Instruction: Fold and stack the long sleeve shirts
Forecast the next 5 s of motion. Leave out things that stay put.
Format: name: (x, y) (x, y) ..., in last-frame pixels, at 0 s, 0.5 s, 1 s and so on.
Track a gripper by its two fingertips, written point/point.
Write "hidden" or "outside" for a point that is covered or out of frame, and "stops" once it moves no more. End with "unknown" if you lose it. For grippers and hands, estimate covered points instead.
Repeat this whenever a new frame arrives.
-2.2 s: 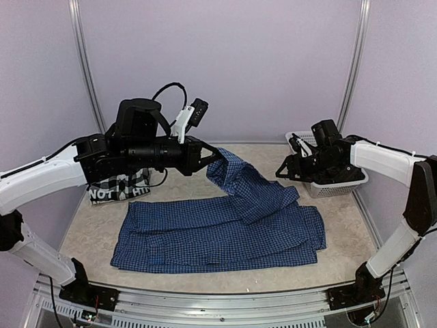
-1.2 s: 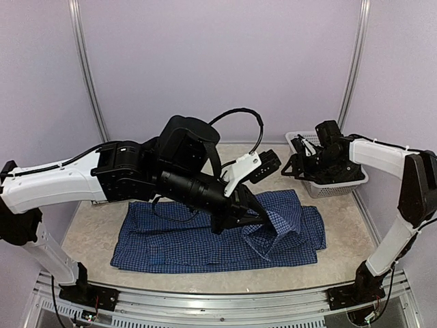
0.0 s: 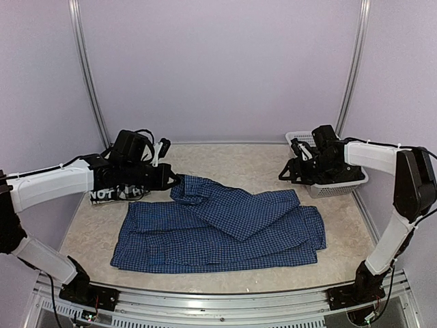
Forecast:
robot's left gripper: (180, 181)/(180, 181) (171, 193)/(171, 193) (166, 207)/(166, 207) (154, 212)/(161, 212) (127, 198)/(151, 201) (156, 199)/(180, 205) (164, 216)/(186, 222) (174, 223)/(197, 228) (179, 205)/(205, 210) (188, 213)/(210, 218) (189, 228)/(209, 232)
robot's right gripper: (280, 177)/(292, 181) (279, 179)/(291, 183) (278, 180)/(290, 184) (278, 181)/(290, 185) (272, 202)/(286, 202) (279, 221)/(293, 220) (265, 199)/(278, 197) (251, 179)/(263, 174) (259, 167)/(273, 160) (260, 181)/(275, 178) (250, 182)/(263, 183)

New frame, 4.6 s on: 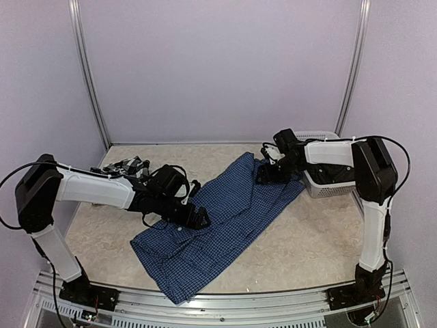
blue checked shirt: (216, 224) (219, 226) (234, 223) (239, 221) stops
robot's left gripper: (188, 219)/(210, 224) (191, 231)/(212, 234) (218, 236)/(237, 239) (225, 215)/(246, 222) (203, 193)/(220, 212) (196, 227)/(199, 255) (194, 261)/(190, 286) (195, 260)/(192, 281) (193, 268)/(192, 277) (192, 269)/(191, 277) (193, 273)/(193, 273)
robot's right gripper: (256, 182)/(271, 181) (247, 180)/(260, 181) (235, 168)/(246, 169) (247, 157)/(261, 156) (259, 177)/(275, 170) (260, 260)/(272, 246) (261, 302)/(273, 283) (266, 294)/(280, 275) (267, 290)/(275, 279) (262, 288)/(276, 270) (265, 287)/(270, 280)

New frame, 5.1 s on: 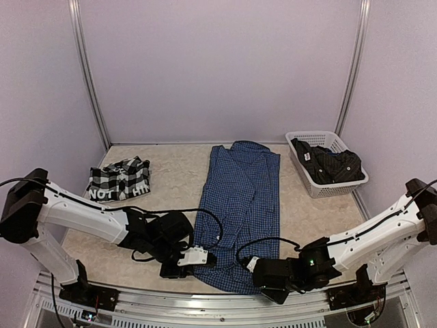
blue checked shirt: (239, 221) (234, 229) (234, 223) (235, 209) (235, 202) (234, 202) (234, 202) (232, 201) (227, 200) stops
robot's left gripper: (192, 274)/(192, 274) (186, 281)/(186, 281) (197, 252)/(197, 253) (208, 211)/(208, 211) (202, 202)/(204, 202) (190, 183)/(201, 184) (207, 199)/(217, 205) (203, 211)/(214, 216) (194, 216)/(209, 225) (189, 198)/(204, 215) (189, 227)/(194, 247)
robot's right gripper: (266, 286)/(266, 285) (257, 302)/(257, 302) (258, 265)/(258, 265) (266, 226)/(266, 226) (265, 204)/(267, 205) (271, 184)/(281, 184) (261, 214)/(270, 211) (259, 217)/(267, 216) (260, 212)/(269, 206) (255, 240)/(264, 230) (251, 250)/(261, 240)

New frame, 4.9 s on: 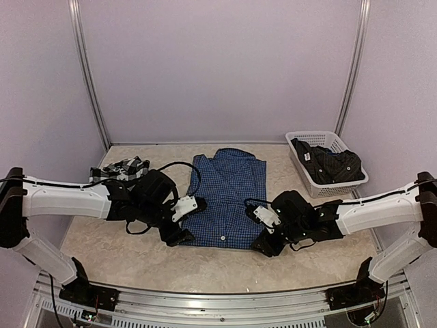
blue checked shirt: (225, 201) (225, 201) (225, 201) (223, 206) (220, 213) (219, 215) (223, 220) (229, 227) (233, 229) (234, 218) (242, 202)
robot's left gripper: (187, 220)/(194, 240) (189, 233)/(192, 249) (189, 238)/(191, 248) (191, 250)/(191, 250) (183, 259)/(183, 259) (183, 260)/(183, 260) (182, 262)/(182, 262) (182, 273)/(182, 274) (194, 255)/(194, 255) (205, 208)/(205, 208) (216, 183)/(216, 183)
robot's right gripper: (251, 247)/(260, 237) (251, 252)/(260, 241) (251, 254)/(260, 243) (252, 254)/(262, 242) (251, 270)/(259, 255) (250, 269)/(256, 259) (252, 268)/(252, 268) (252, 287)/(252, 286) (256, 272)/(256, 272) (259, 223)/(259, 223) (266, 201)/(266, 201)

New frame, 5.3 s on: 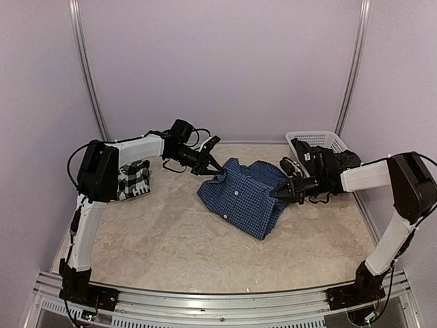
blue checked shirt: (244, 196) (247, 195) (249, 194) (250, 193) (250, 194) (245, 201) (229, 214) (222, 212) (228, 201) (231, 208) (233, 208)
robot's left gripper: (222, 173)/(223, 173) (219, 155)/(225, 151) (201, 147)/(215, 147) (198, 188)/(214, 191) (203, 198)/(218, 200) (195, 199)/(211, 201) (159, 174)/(177, 174) (145, 166)/(164, 166) (155, 175)/(173, 176) (171, 185)/(189, 189) (204, 190)/(222, 196)
robot's right gripper: (271, 195)/(271, 195) (273, 191)/(273, 191) (273, 185)/(282, 189) (260, 165)/(270, 165) (247, 186)/(257, 183) (245, 192)/(248, 191) (219, 218)/(219, 218) (216, 199)/(217, 199) (238, 183)/(238, 184) (243, 188)/(243, 191) (248, 181)/(253, 185)

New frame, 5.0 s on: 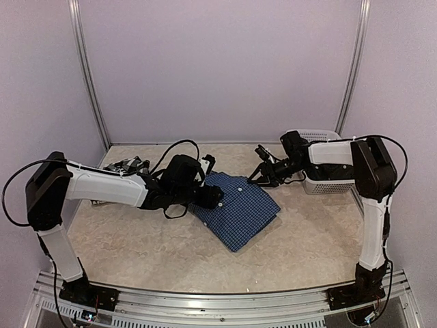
robot's left gripper: (205, 189)/(223, 195) (202, 201)/(219, 208) (205, 200)/(223, 207) (212, 186)/(231, 192) (194, 188)/(216, 195) (193, 201)/(213, 209) (194, 196)/(215, 204) (201, 179)/(221, 185) (197, 192)/(217, 197) (193, 170)/(216, 173) (198, 195)/(220, 196)
robot's right gripper: (249, 181)/(255, 185) (246, 189)/(254, 188) (248, 205)/(257, 204) (251, 186)/(260, 184) (233, 192)/(240, 191) (242, 193)/(251, 193) (248, 179)/(257, 177) (253, 210)/(262, 208) (253, 215)/(263, 212) (249, 177)/(263, 173) (253, 176)/(267, 175)

